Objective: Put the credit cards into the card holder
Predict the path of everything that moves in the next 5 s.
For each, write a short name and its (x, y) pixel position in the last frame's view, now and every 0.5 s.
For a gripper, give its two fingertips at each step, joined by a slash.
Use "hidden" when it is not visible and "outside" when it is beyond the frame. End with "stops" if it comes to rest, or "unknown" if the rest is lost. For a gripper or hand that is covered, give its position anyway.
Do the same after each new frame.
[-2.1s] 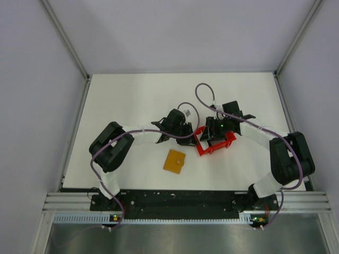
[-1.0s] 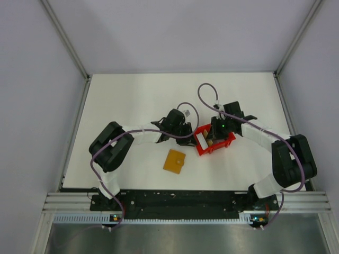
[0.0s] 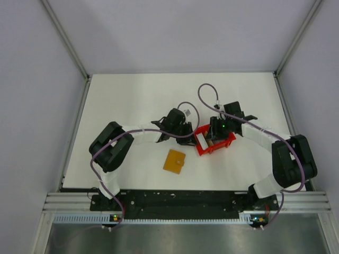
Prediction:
red plastic bin: (214, 139) (215, 139) (215, 139) (215, 139) (214, 140) (213, 140) (213, 139) (212, 138) (209, 136) (209, 134) (211, 133)
robot's right gripper: (205, 139)/(210, 139) (201, 139)/(206, 139) (200, 141)/(205, 141) (201, 140)/(205, 141) (203, 140)/(204, 140) (201, 139)/(203, 140) (201, 139)/(203, 139) (200, 138)/(201, 138) (198, 137)/(199, 137) (196, 140)/(196, 140) (201, 133)/(203, 134)

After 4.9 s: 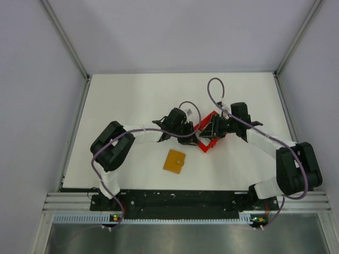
red plastic bin: (210, 132) (213, 134) (213, 136) (212, 140) (212, 140) (212, 140) (211, 141) (211, 141) stops
robot's left gripper: (197, 144)/(199, 143) (197, 143)/(199, 143) (195, 141)/(197, 140) (194, 138)/(195, 138) stops

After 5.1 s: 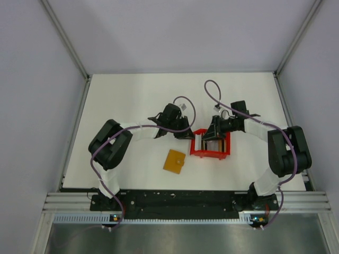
red plastic bin: (210, 144) (210, 144) (211, 144) (211, 144) (211, 140) (211, 136) stops
gold credit card: (204, 143) (204, 143) (207, 143) (209, 142) (210, 138) (211, 133) (212, 133) (214, 151) (213, 164) (210, 162) (203, 159)
robot's left gripper: (193, 138)/(195, 137) (194, 138)/(195, 137) (194, 138)/(196, 138) (194, 138)/(195, 138) (195, 140)/(197, 139) (188, 140)/(194, 138) (169, 139)/(180, 137) (159, 141)/(171, 138) (158, 143)/(170, 141) stops
robot's right gripper: (201, 139)/(203, 140) (204, 140)/(204, 140) (206, 145)/(207, 145) (208, 146)/(208, 146) (211, 138)/(211, 138) (213, 132)/(213, 132) (217, 124)/(217, 124) (214, 160)/(214, 160) (215, 163)/(215, 163) (209, 160)/(209, 160) (207, 162)/(207, 162)

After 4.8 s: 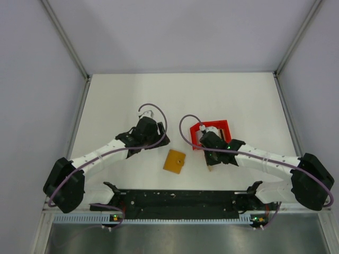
mustard yellow card holder: (174, 161) (174, 161) (174, 161) (175, 161) (176, 161) (176, 162) (175, 162) (177, 160) (176, 160) (166, 161) (160, 163)
gold credit card: (209, 162) (190, 153) (171, 155) (179, 157) (187, 160) (188, 160) (186, 158) (182, 154) (175, 154) (169, 157) (162, 159)
robot's left gripper: (157, 144)/(169, 141) (148, 149)/(163, 144) (138, 151)/(153, 143) (139, 152)/(155, 145) (148, 154)/(159, 150) (158, 161)/(164, 159) (167, 165)/(170, 165) (168, 159)/(171, 159) (166, 155)/(168, 154) (156, 156)/(157, 156) (148, 160)/(148, 160)
robot's right gripper: (208, 161)/(208, 161) (190, 153)/(190, 153) (171, 155)/(171, 155) (180, 155)/(180, 155) (189, 159)/(189, 159) (189, 158)/(189, 158) (185, 158)/(185, 158) (180, 156)/(180, 156) (174, 156)/(174, 156) (167, 160)/(167, 160) (161, 160)/(161, 160)

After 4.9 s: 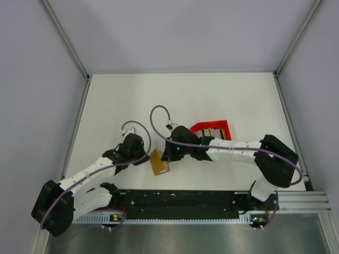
mustard yellow card holder: (160, 163) (159, 165) (162, 162) (165, 160) (163, 159) (161, 159) (161, 160) (162, 160) (163, 160) (165, 158) (166, 158)
gold credit card: (163, 159) (162, 161) (163, 160) (164, 158) (164, 158) (164, 158) (164, 158) (165, 159) (167, 159) (173, 154) (179, 149)
robot's left gripper: (148, 158)/(148, 158) (150, 163)/(150, 163) (159, 161)/(159, 161) (158, 159)/(158, 159) (143, 158)/(150, 154) (145, 160)/(151, 155) (143, 161)/(150, 156) (147, 161)/(154, 157) (151, 160)/(151, 160) stops
robot's right gripper: (162, 160)/(162, 160) (159, 163)/(159, 163) (162, 160)/(162, 160) (163, 159)/(163, 159) (163, 158)/(163, 158) (163, 158)/(163, 158) (163, 159)/(163, 159) (163, 159)/(163, 159) (165, 158)/(165, 158) (170, 146)/(170, 146) (180, 148)/(180, 148)

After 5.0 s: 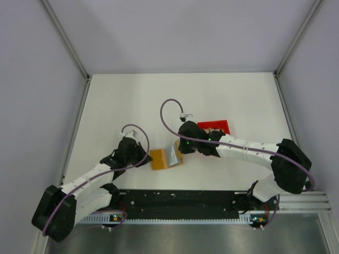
gold credit card: (179, 149) (181, 150) (181, 152) (177, 153) (166, 153) (169, 151) (180, 152) (176, 147) (177, 146) (183, 150) (183, 154)
robot's left gripper: (151, 159)/(151, 159) (151, 159)/(151, 159) (151, 160)/(151, 160) (152, 159)/(152, 159) (153, 158)/(153, 158) (154, 158)/(154, 158) (156, 156)/(156, 156) (160, 153)/(160, 153) (159, 152)/(159, 152) (153, 160)/(153, 160) (153, 162)/(153, 162)
robot's right gripper: (180, 148)/(180, 148) (182, 149)/(182, 149) (181, 154)/(181, 154) (176, 155)/(176, 155) (166, 153)/(166, 153) (169, 151)/(169, 151) (180, 152)/(180, 152) (179, 150)/(179, 150) (172, 146)/(172, 146) (184, 150)/(184, 150) (183, 153)/(183, 153)

